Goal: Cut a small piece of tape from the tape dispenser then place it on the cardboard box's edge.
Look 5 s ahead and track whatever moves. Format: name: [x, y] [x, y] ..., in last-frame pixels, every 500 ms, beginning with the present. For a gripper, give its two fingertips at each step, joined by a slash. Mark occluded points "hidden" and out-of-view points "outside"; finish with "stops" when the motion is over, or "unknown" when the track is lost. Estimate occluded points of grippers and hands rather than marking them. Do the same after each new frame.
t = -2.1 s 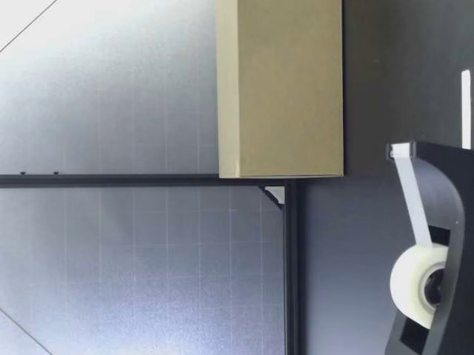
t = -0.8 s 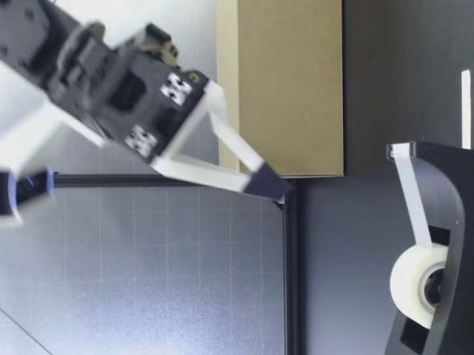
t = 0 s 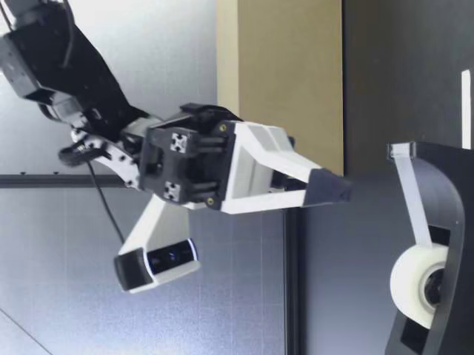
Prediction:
translucent strip of tape: [412, 197] [412, 197] [412, 197] [401, 183] [391, 170] [380, 157] [386, 106] [393, 94] [372, 100] [351, 106] [249, 115]
robot's left gripper: outside outside outside outside outside outside outside outside outside outside [182, 306]/[178, 317]
robot's right gripper: [328, 193]/[333, 192] [361, 200]/[380, 190] [373, 202]/[395, 191] [377, 203]/[390, 196] [366, 206]/[366, 205] [349, 167]/[350, 167] [355, 120]/[355, 120] [368, 105]/[368, 105] [416, 109]/[416, 109] [319, 114]/[319, 114] [216, 120]/[216, 120]

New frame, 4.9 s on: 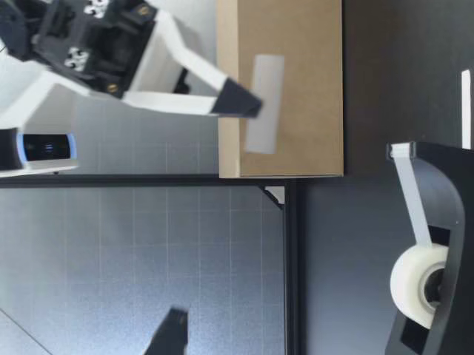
translucent strip of tape: [265, 104] [183, 158] [181, 176] [182, 179] [183, 182] [185, 187] [188, 194] [193, 192] [204, 176] [219, 172] [231, 172]
robot's left gripper: [178, 328]/[174, 342] [181, 251]/[176, 255] [169, 232]/[162, 232] [174, 225]/[167, 225] [171, 225]/[171, 225] [171, 225]/[171, 225] [178, 225]/[177, 225] [177, 217]/[176, 216] [200, 194]/[198, 193] [214, 193]/[212, 193] [230, 197]/[228, 196]
robot's right gripper: [235, 112]/[235, 112] [159, 160]/[159, 160] [156, 177]/[156, 177] [159, 185]/[159, 185] [160, 184]/[160, 184] [157, 191]/[168, 191] [173, 175]/[187, 173] [157, 136]/[163, 129] [157, 137]/[156, 132] [193, 146]/[193, 146] [209, 156]/[209, 156]

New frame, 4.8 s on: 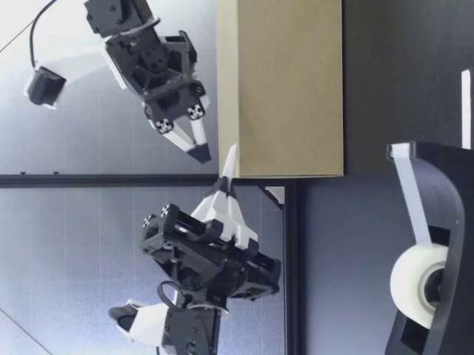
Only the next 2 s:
translucent strip of tape: [228, 172] [236, 172] stops
robot's left gripper: [223, 195]/[221, 194] [235, 198]/[234, 197] [237, 197]/[236, 197] [253, 208]/[222, 189] [244, 221]/[214, 202]
robot's right gripper: [198, 153]/[198, 153] [220, 162]/[220, 162] [227, 164]/[227, 163] [228, 168]/[228, 167] [203, 169]/[203, 169]

